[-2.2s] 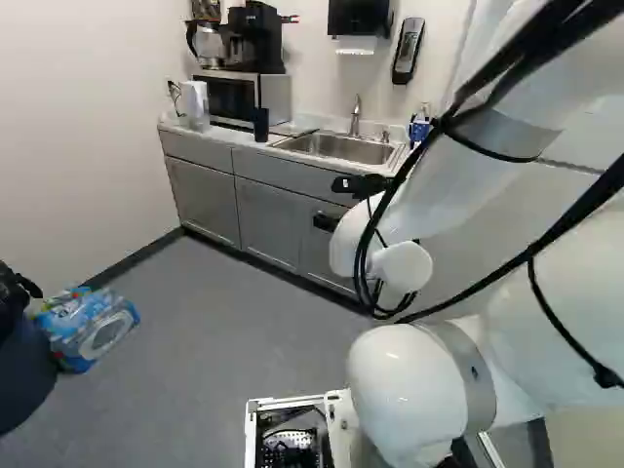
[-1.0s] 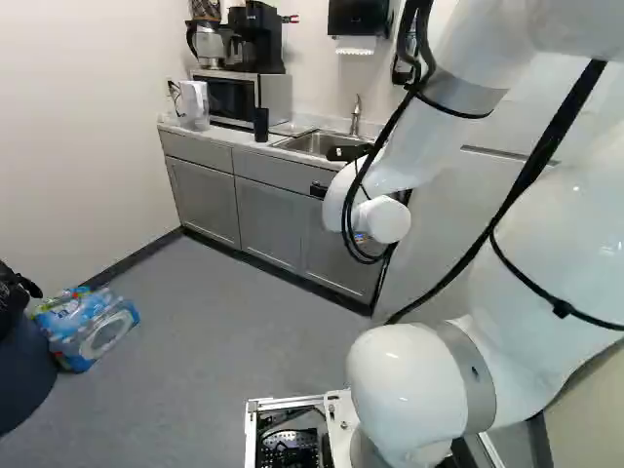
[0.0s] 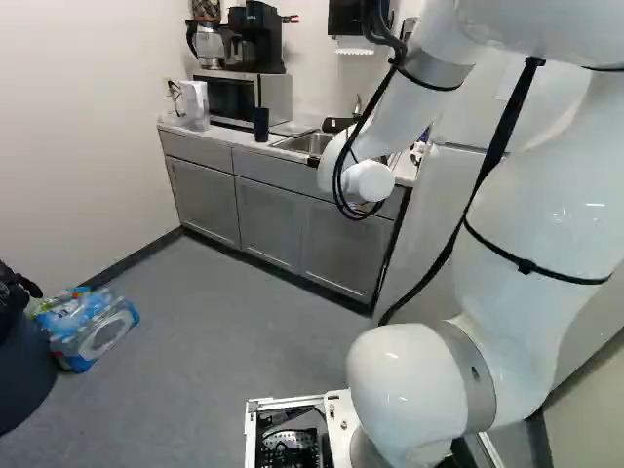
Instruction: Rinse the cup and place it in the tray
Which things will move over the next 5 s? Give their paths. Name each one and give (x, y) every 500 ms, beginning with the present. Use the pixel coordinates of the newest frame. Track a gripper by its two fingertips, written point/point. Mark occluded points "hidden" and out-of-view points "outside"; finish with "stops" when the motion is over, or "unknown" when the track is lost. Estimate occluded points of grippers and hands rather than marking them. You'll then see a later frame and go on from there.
robot gripper: (310, 161)/(362, 171) (312, 155)/(362, 164) (314, 149)/(363, 158) (318, 143)/(367, 151) (322, 135)/(369, 143) (327, 126)/(373, 133) (331, 115)/(376, 122) (334, 104)/(379, 110) (336, 99)/(380, 105) stops

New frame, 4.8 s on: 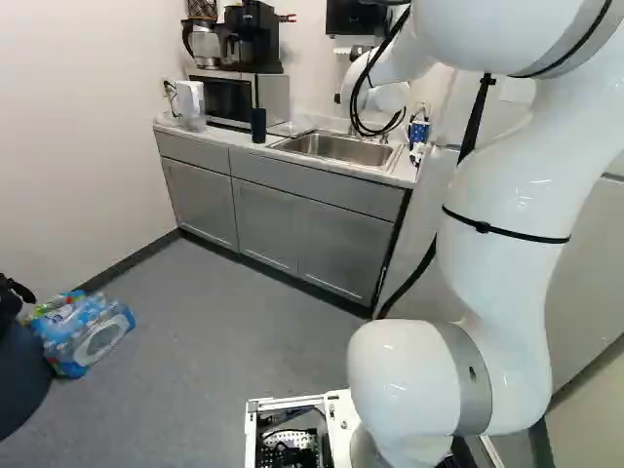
dark blue cup: (258, 126) (261, 128) (265, 131) (269, 134) (268, 137) (268, 140) (268, 142) (269, 145) (269, 149) stops

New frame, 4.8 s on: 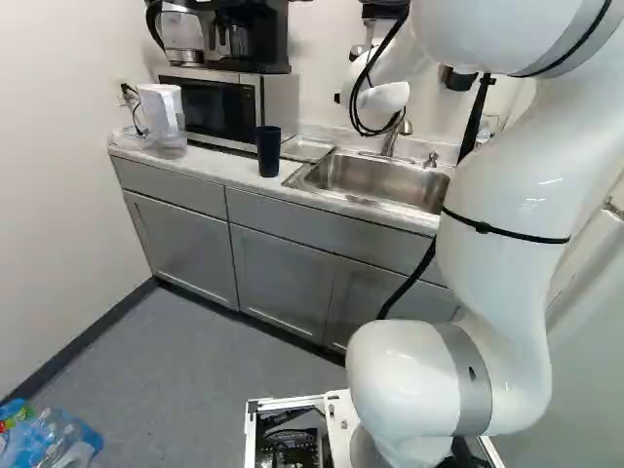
robot gripper: (336, 98)/(380, 104) (339, 101)/(382, 107) (344, 104)/(385, 110) (349, 107)/(390, 113) (354, 107)/(393, 113) (355, 107)/(394, 113) (356, 107)/(395, 113) (357, 107)/(396, 113) (357, 107)/(397, 112) (358, 103)/(398, 108) (358, 100)/(399, 105)

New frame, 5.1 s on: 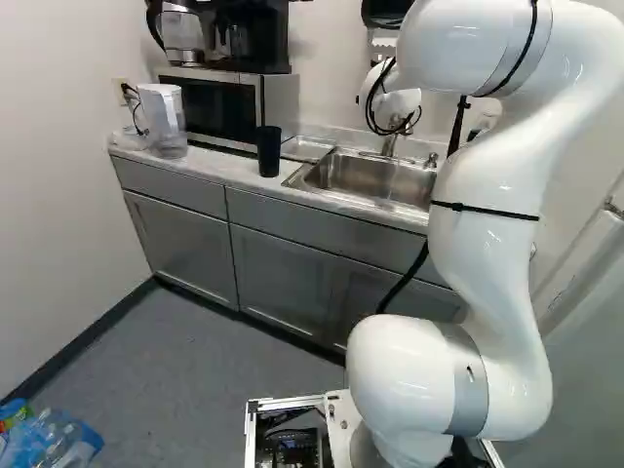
robot gripper: (358, 99)/(399, 104) (358, 98)/(399, 103) (357, 98)/(398, 103) (354, 99)/(396, 104) (349, 102)/(392, 108) (345, 111)/(391, 118) (345, 124)/(393, 131) (346, 137)/(397, 144) (359, 147)/(411, 156) (375, 157)/(430, 164) (379, 158)/(435, 165)

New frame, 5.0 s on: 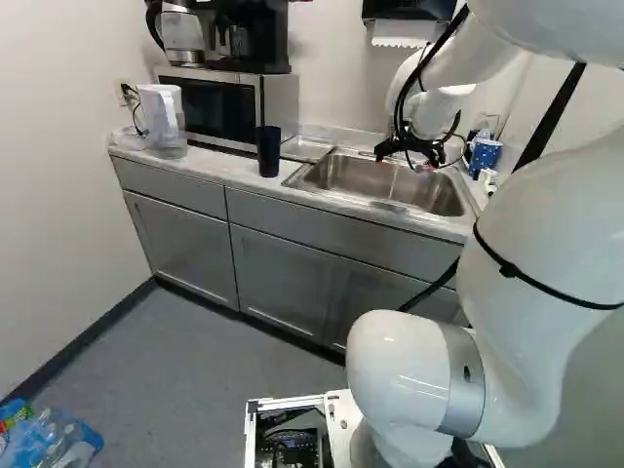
robot gripper: (379, 158)/(435, 165) (368, 158)/(422, 166) (353, 158)/(406, 165) (338, 158)/(389, 164) (323, 158)/(373, 163) (307, 160)/(357, 162) (292, 161)/(341, 161) (276, 159)/(326, 158) (261, 157)/(311, 156) (254, 157)/(304, 154) (252, 156)/(302, 155)

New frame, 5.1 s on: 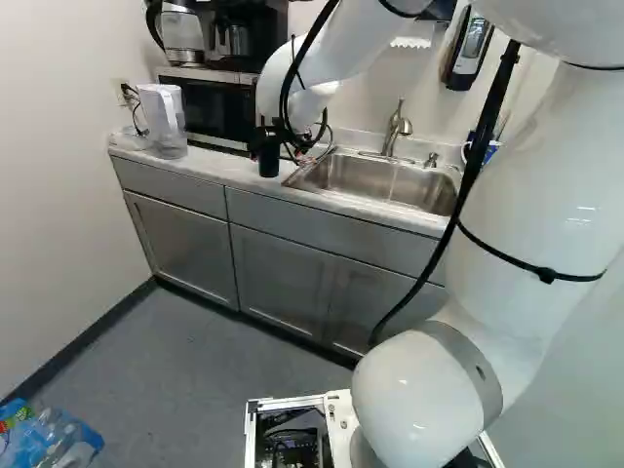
dark blue cup: (269, 151) (269, 151) (269, 151) (269, 151) (269, 151) (269, 151) (269, 151) (266, 151) (268, 150) (279, 137) (290, 128)
robot gripper: (252, 156)/(301, 155) (249, 157)/(298, 157) (247, 157)/(295, 160) (245, 156)/(292, 159) (242, 153)/(289, 158) (241, 151)/(287, 156) (242, 150)/(286, 155) (255, 150)/(279, 153) (257, 149)/(280, 152) (268, 136)/(291, 138) (279, 127)/(301, 130)

